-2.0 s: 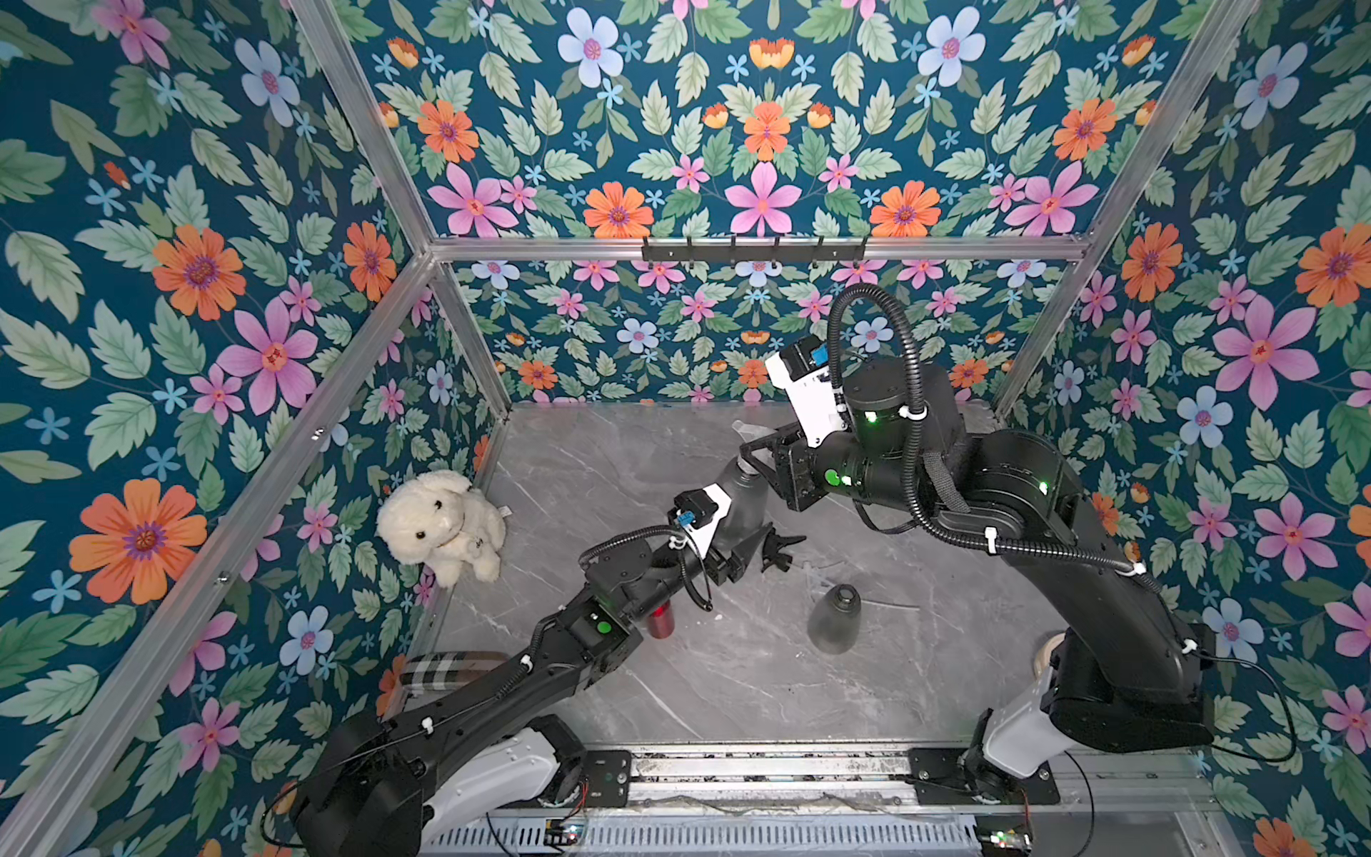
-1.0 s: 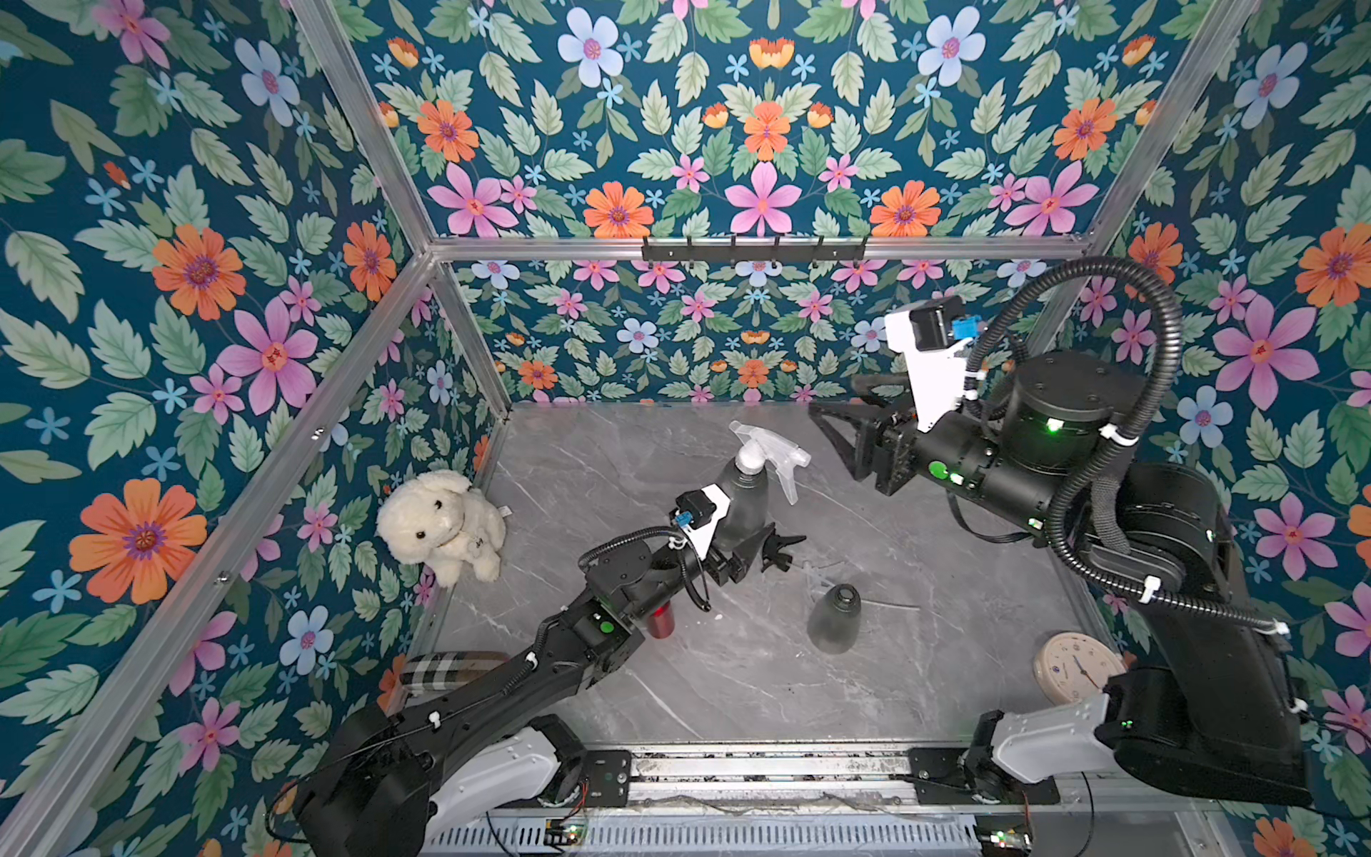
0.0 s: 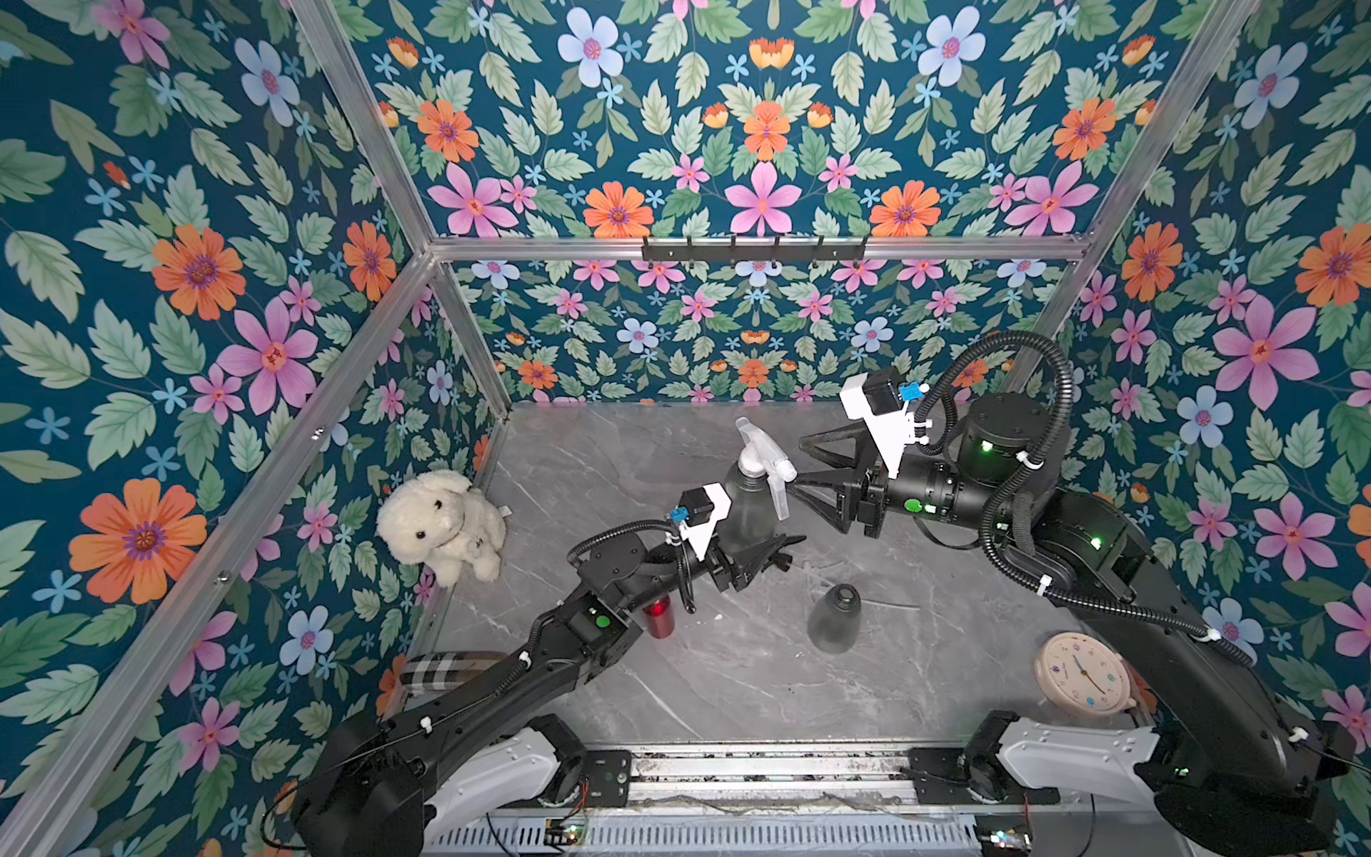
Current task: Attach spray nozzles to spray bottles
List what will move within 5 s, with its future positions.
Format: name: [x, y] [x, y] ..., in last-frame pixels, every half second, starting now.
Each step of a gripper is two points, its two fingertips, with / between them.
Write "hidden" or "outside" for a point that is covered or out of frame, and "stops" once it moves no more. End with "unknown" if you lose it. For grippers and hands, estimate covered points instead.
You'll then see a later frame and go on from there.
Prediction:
grey translucent bottle: [748, 514] [752, 516] [758, 523] [760, 524] [760, 525] [759, 522] [752, 512] [745, 499] [741, 491] [726, 482] [737, 499]
white spray nozzle: [763, 458] [767, 463] [773, 473] [776, 473] [778, 472] [775, 467] [759, 448] [746, 426] [740, 417] [713, 416] [724, 428]
robot's left gripper: [754, 490]/[784, 535] [762, 493]/[790, 539] [770, 505]/[793, 555] [773, 505]/[794, 556] [775, 505]/[796, 556] [774, 505]/[796, 555] [758, 489]/[787, 533] [742, 475]/[782, 508] [743, 466]/[784, 498] [729, 462]/[765, 498] [756, 486]/[773, 531]
robot's right gripper: [781, 479]/[799, 445] [767, 484]/[780, 455] [771, 497]/[781, 465] [771, 494]/[779, 465] [768, 489]/[776, 462] [766, 483]/[773, 464] [748, 467]/[760, 452] [733, 444]/[752, 438] [735, 444]/[770, 433] [799, 470]/[823, 444] [777, 459]/[780, 428]

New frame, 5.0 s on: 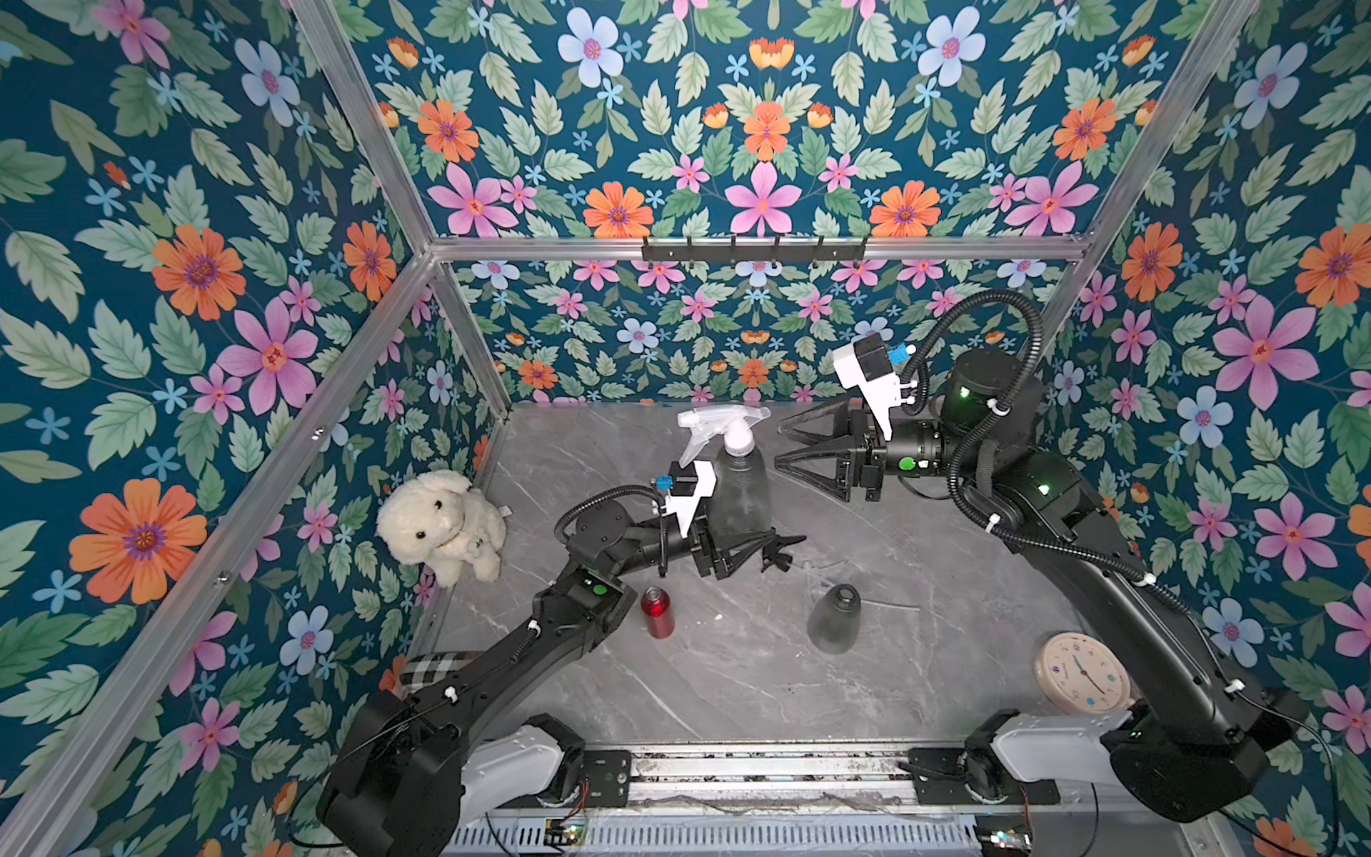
grey translucent bottle: [737, 499] [743, 503] [748, 506] [748, 506] [745, 497] [747, 480] [747, 466] stops
white spray nozzle: [724, 428] [730, 428] [735, 431] [737, 431] [737, 414] [746, 395] [751, 380] [748, 374] [763, 381] [794, 396] [789, 406]
robot's left gripper: [756, 486]/[773, 531] [764, 492]/[777, 538] [769, 498]/[781, 544] [766, 498]/[780, 544] [762, 486]/[784, 529] [750, 465]/[788, 500] [733, 455]/[781, 478] [731, 448]/[780, 471] [729, 445]/[778, 465] [746, 452]/[792, 481] [741, 452]/[786, 481]
robot's right gripper: [777, 459]/[780, 428] [749, 456]/[750, 425] [742, 450]/[744, 431] [742, 454]/[745, 438] [735, 442]/[743, 426] [726, 427]/[742, 416] [728, 415]/[748, 413] [728, 406]/[750, 403] [711, 425]/[739, 417] [709, 464]/[744, 445] [734, 501]/[760, 471]

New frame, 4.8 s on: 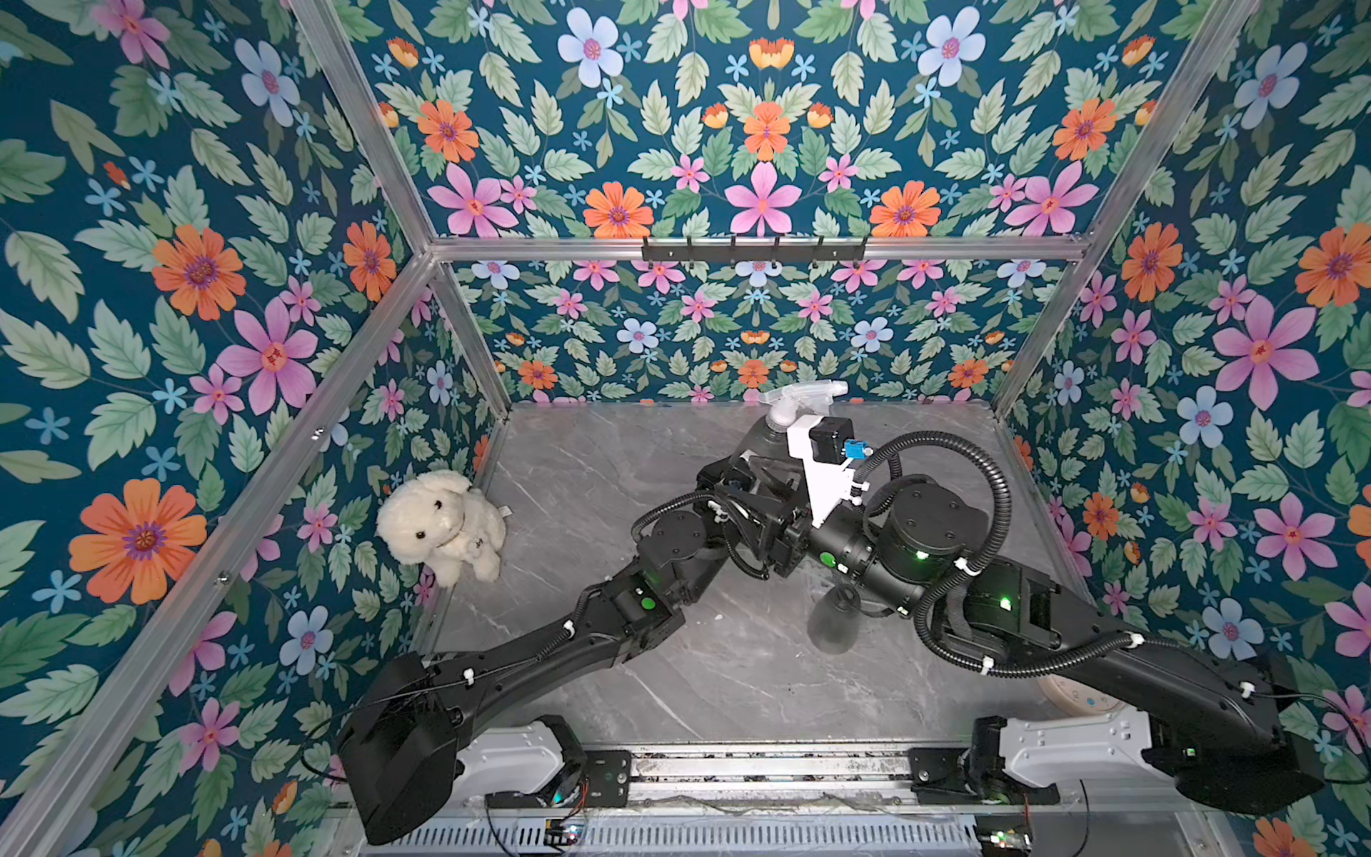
grey translucent bottle: [756, 458] [744, 473] [731, 488] [739, 500] [746, 506] [746, 505] [737, 487] [743, 491] [754, 506] [756, 510] [747, 494]
white spray nozzle: [799, 403] [773, 412] [746, 420] [745, 434] [748, 440] [747, 435] [730, 413] [738, 417] [751, 432] [751, 437] [741, 416]
robot's left gripper: [744, 452]/[790, 481] [731, 455]/[775, 485] [727, 468]/[763, 504] [748, 479]/[777, 521] [758, 484]/[782, 529] [762, 488]/[785, 533] [746, 468]/[781, 503] [751, 468]/[785, 507] [768, 485]/[792, 533] [772, 489]/[794, 538] [750, 467]/[782, 507]
robot's right gripper: [717, 488]/[748, 463] [783, 494]/[804, 465] [842, 433]/[855, 415] [782, 435]/[790, 414] [750, 456]/[758, 428] [745, 453]/[749, 439] [717, 431]/[733, 422] [747, 457]/[776, 429] [785, 459]/[783, 428] [754, 464]/[755, 447] [718, 442]/[733, 429]

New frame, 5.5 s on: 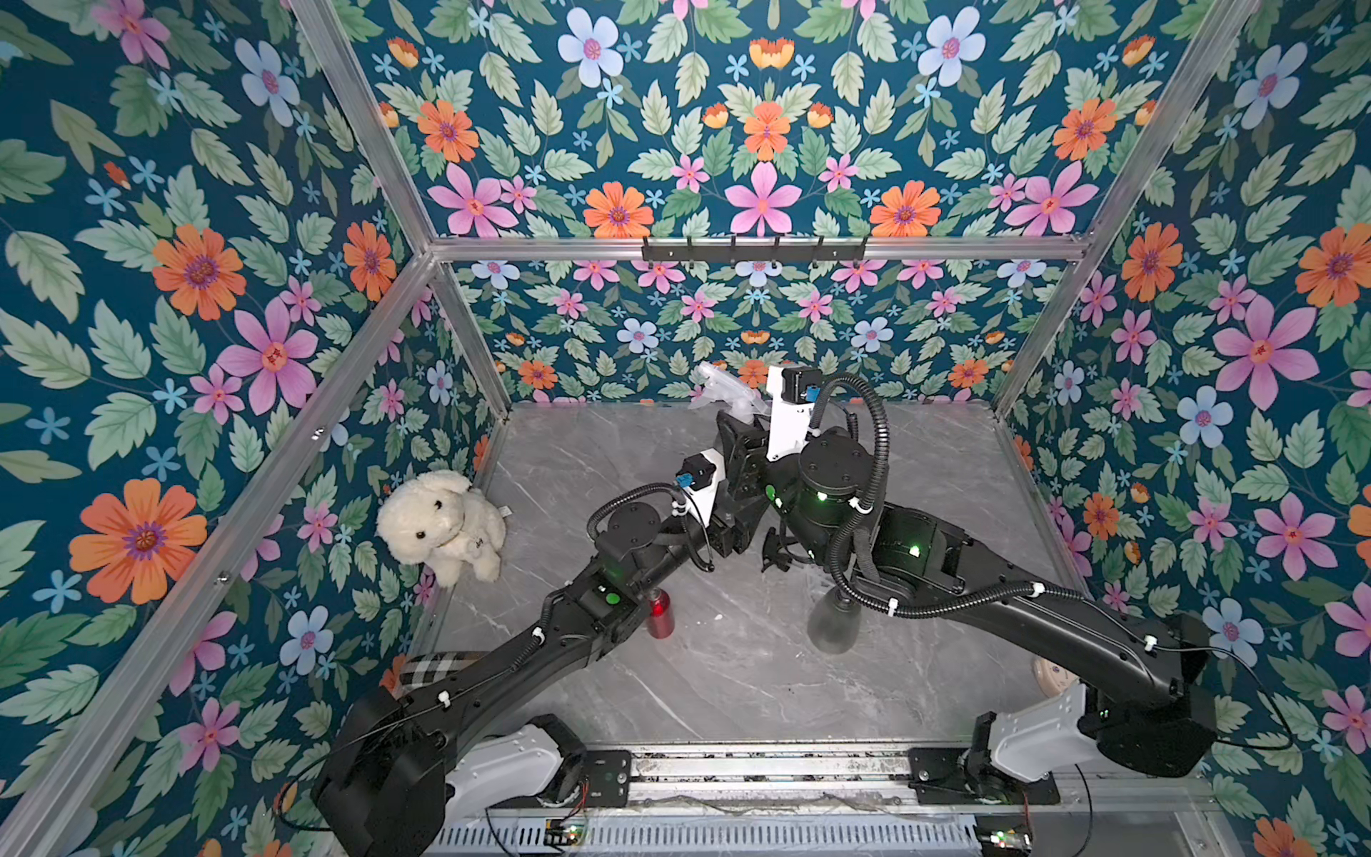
grey translucent bottle: [737, 476] [733, 482] [743, 494] [752, 505] [739, 483] [738, 480] [746, 495] [752, 511] [754, 513] [746, 494] [729, 457]
white spray nozzle: [730, 392] [733, 396] [747, 408] [753, 418] [732, 394] [742, 394] [752, 412] [764, 427] [766, 430] [752, 410] [726, 371]
robot's left gripper: [736, 462]/[774, 494] [736, 458]/[774, 493] [754, 479]/[779, 522] [773, 492]/[788, 540] [749, 465]/[782, 503] [740, 460]/[775, 495] [763, 482]/[782, 527] [775, 500]/[784, 549] [779, 505]/[786, 556] [768, 486]/[783, 534] [745, 446]/[784, 478]
robot's right gripper: [717, 421]/[745, 416] [749, 472]/[781, 440] [782, 468]/[787, 436] [750, 461]/[754, 442] [717, 428]/[734, 419] [740, 472]/[772, 442] [788, 465]/[789, 442] [777, 463]/[775, 437] [759, 470]/[757, 449] [734, 457]/[738, 442] [705, 415]/[724, 406]

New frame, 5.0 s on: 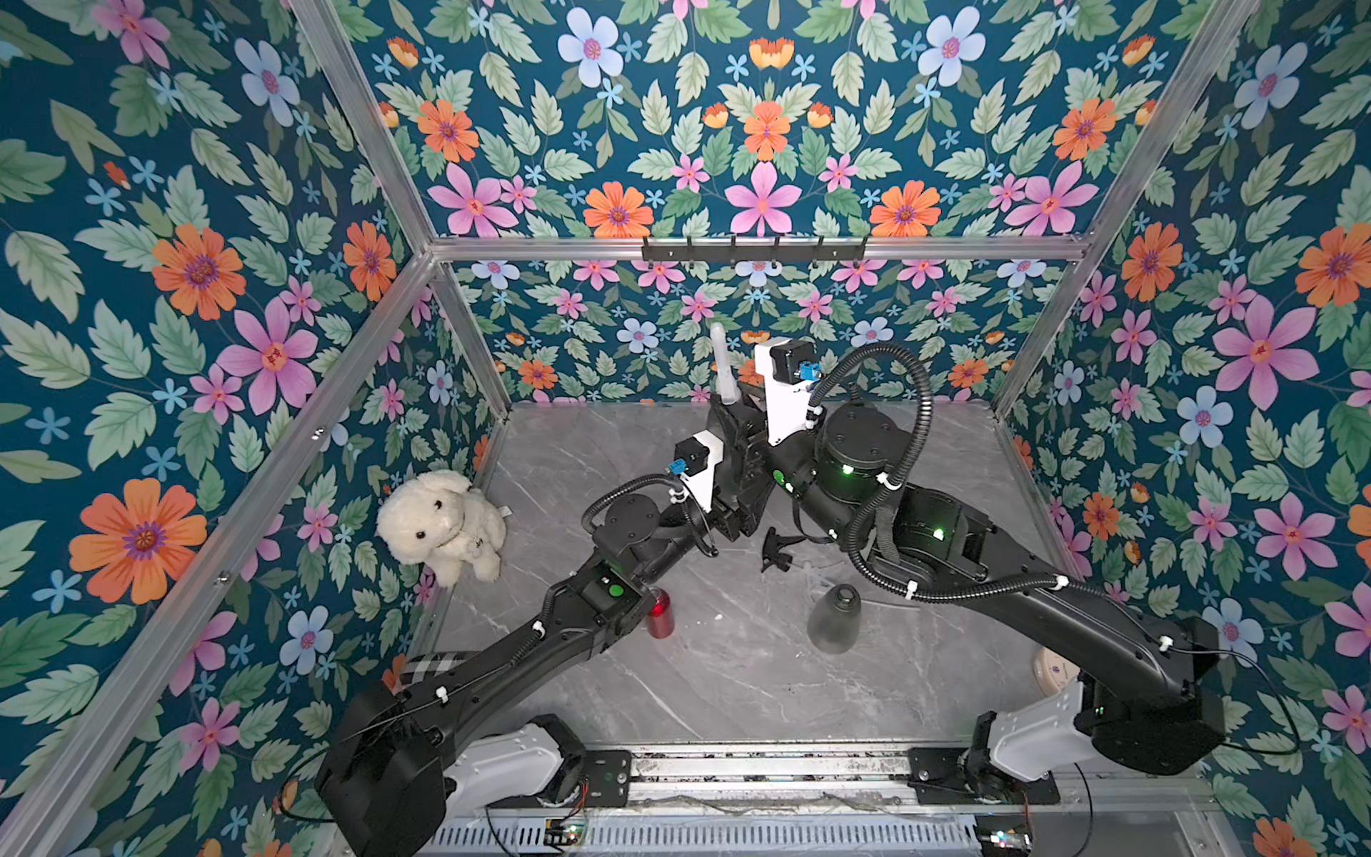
grey translucent bottle: [728, 454] [737, 452] [737, 469] [743, 493] [752, 509] [752, 507] [750, 486] [743, 459] [731, 454] stops
white spray nozzle: [724, 369] [741, 371] [745, 388] [755, 411] [768, 431] [769, 427] [765, 404] [755, 378] [742, 377] stops
robot's left gripper: [744, 445]/[784, 476] [736, 441]/[780, 468] [743, 453]/[783, 485] [756, 479]/[778, 523] [778, 502]/[786, 552] [772, 487]/[786, 538] [756, 470]/[781, 511] [731, 447]/[775, 472] [713, 451]/[759, 471] stops
robot's right gripper: [704, 413]/[723, 405] [713, 414]/[745, 405] [735, 487]/[766, 454] [826, 374]/[847, 359] [771, 384]/[782, 369] [778, 424]/[793, 403] [788, 462]/[806, 432] [742, 380]/[776, 366] [709, 377]/[728, 369] [720, 380]/[748, 366] [726, 378]/[759, 366]

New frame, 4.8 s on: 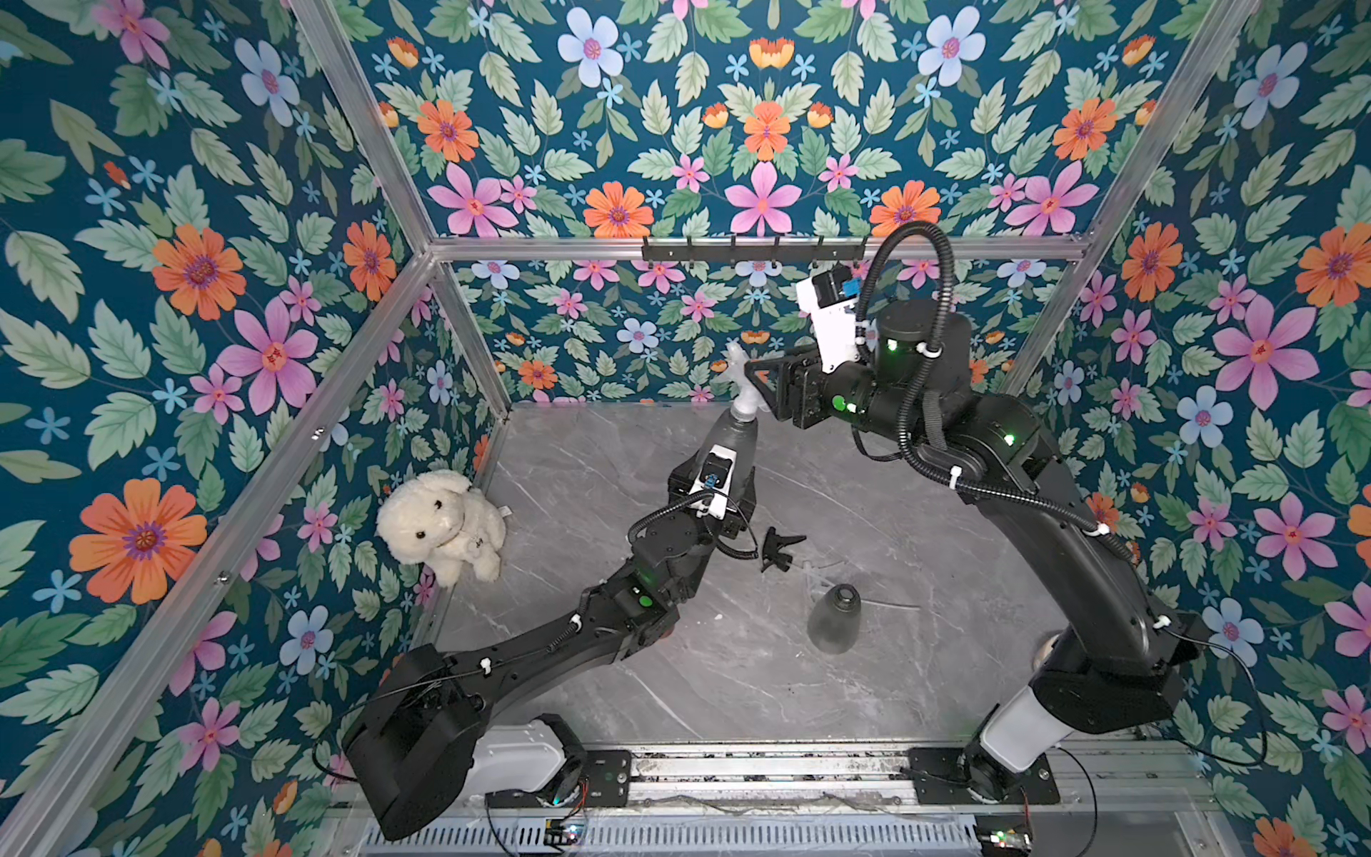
grey translucent bottle: [728, 452] [728, 452] [728, 452] [728, 464] [731, 479] stops
white spray nozzle: [741, 381] [741, 381] [741, 381] [733, 401] [728, 425] [728, 435] stops
grey translucent bottle: [835, 619] [835, 619] [835, 619] [835, 619] [835, 619] [835, 619] [835, 619] [835, 619] [835, 619] [829, 594] [805, 556]
robot's left gripper: [705, 451]/[752, 469] [704, 451]/[751, 469] [695, 453]/[753, 474] [655, 457]/[721, 470] [631, 456]/[700, 462] [629, 461]/[697, 466] [630, 467]/[697, 471] [648, 484]/[710, 490] [663, 488]/[724, 498] [682, 494]/[738, 513] [759, 521]/[786, 572]
robot's right gripper: [749, 368]/[786, 355] [729, 377]/[739, 373] [728, 374]/[735, 372] [738, 378]/[744, 376] [717, 415]/[723, 412] [715, 426]/[729, 420] [748, 433]/[777, 424] [820, 572]/[853, 564] [825, 607]/[863, 600] [823, 594]/[849, 589] [813, 524]/[833, 514]

